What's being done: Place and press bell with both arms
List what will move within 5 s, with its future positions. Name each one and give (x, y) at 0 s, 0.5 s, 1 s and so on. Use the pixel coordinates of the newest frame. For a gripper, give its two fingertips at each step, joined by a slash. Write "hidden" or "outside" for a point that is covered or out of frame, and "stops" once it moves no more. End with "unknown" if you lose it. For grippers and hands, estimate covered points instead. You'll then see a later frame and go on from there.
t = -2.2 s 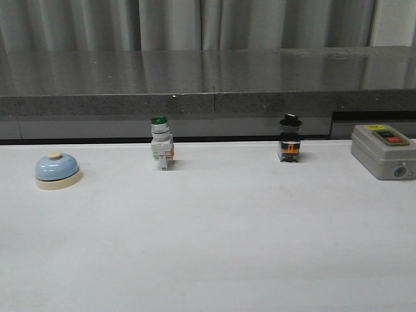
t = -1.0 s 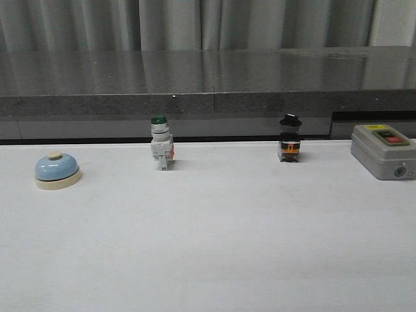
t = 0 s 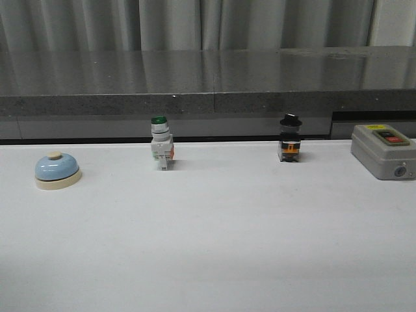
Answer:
blue bell with cream base: (58, 172) (58, 172) (58, 172) (58, 172) (58, 172) (56, 171) (52, 160) (70, 117) (166, 127) (223, 176) (223, 199)
robot's left gripper: outside outside outside/(36, 82) (26, 128)/(69, 128) (34, 174)/(76, 174) (38, 175)/(73, 175) (41, 175)/(69, 175) (50, 108)/(80, 108) (166, 126)/(197, 131) (215, 182)/(246, 192) (214, 200)/(244, 212)

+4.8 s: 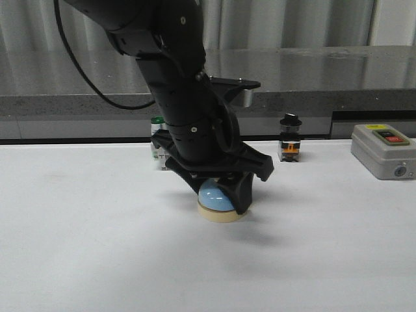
robot's left gripper: (214, 199)/(244, 211) (206, 202)/(251, 219) (211, 141)/(261, 152) (122, 60)/(172, 57) outside outside outside outside outside outside outside

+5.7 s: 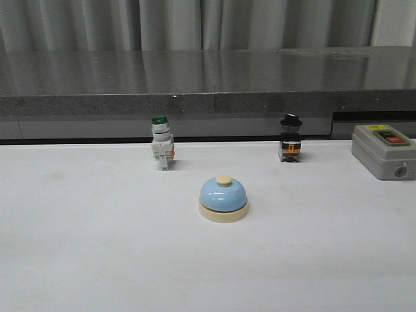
robot's right gripper: outside outside outside outside outside outside (285, 138)/(285, 138) (225, 163)/(225, 163) (225, 183)/(225, 183) (226, 164)/(226, 164) (264, 72)/(264, 72)

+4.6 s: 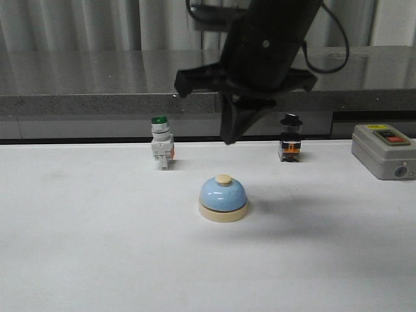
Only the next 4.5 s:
robot's right gripper: (226, 140)/(226, 140) (282, 62)/(282, 62) (414, 38)/(414, 38) outside outside outside outside outside outside outside

